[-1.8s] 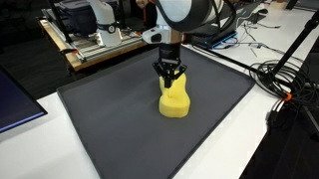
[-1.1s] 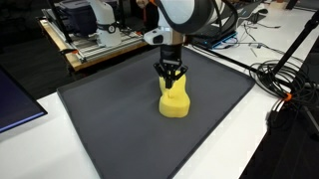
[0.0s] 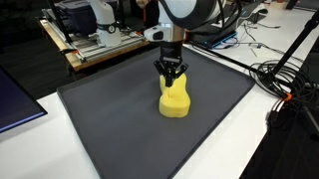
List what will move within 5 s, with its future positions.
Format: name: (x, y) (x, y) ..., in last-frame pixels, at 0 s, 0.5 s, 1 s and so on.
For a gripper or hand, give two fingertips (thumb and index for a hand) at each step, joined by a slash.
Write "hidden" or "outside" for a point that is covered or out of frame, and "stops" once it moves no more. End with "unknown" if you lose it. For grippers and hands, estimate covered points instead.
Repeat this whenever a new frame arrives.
thin wooden stick: (169, 91) (170, 87) (172, 82) (178, 76) (183, 72) (187, 68) (192, 65) (191, 63) (190, 62) (187, 57) (177, 57)
human hand on the left: (145, 3)/(143, 7) (145, 3)/(143, 7) (145, 3)/(143, 7) (146, 3)/(143, 7) (148, 3)/(145, 7) (150, 3)/(147, 6) (151, 2)/(149, 6) (151, 2)/(149, 5) (151, 2)/(148, 5) (149, 2)/(146, 6) (147, 3)/(144, 7)
gripper: (167, 85)/(169, 86) (167, 82)/(170, 82) (170, 77)/(172, 77) (174, 70)/(177, 70) (185, 64)/(188, 64) (188, 60)/(191, 60) (192, 57)/(195, 57) (190, 60)/(193, 60) (189, 57)/(192, 57) (188, 48)/(191, 48) (175, 51)/(177, 51)

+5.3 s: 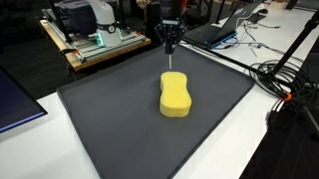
thin wooden stick: (170, 60) (169, 60) (167, 62) (160, 68) (151, 78) (150, 83) (150, 86) (151, 88) (151, 86) (152, 80) (153, 75)
gripper: (168, 53)/(170, 54) (167, 53)/(169, 54) (162, 56)/(164, 57) (154, 62)/(155, 63) (143, 72)/(145, 73) (143, 74)/(144, 76) (143, 82)/(144, 84) (143, 84)/(143, 86) (145, 85)/(146, 86) (147, 82)/(147, 84) (146, 70)/(147, 71)

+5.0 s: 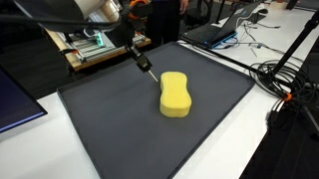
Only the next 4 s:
thin wooden stick: (153, 75) (143, 66) (137, 49) (144, 36) (151, 25) (151, 27) (153, 20) (156, 19) (163, 15)
gripper: (146, 70)/(147, 71) (136, 61)/(137, 62) (131, 44)/(132, 44) (138, 31)/(139, 30) (145, 21)/(146, 20) (145, 23)/(147, 22) (149, 15)/(150, 13) (152, 12)/(153, 11) (161, 9)/(163, 7)

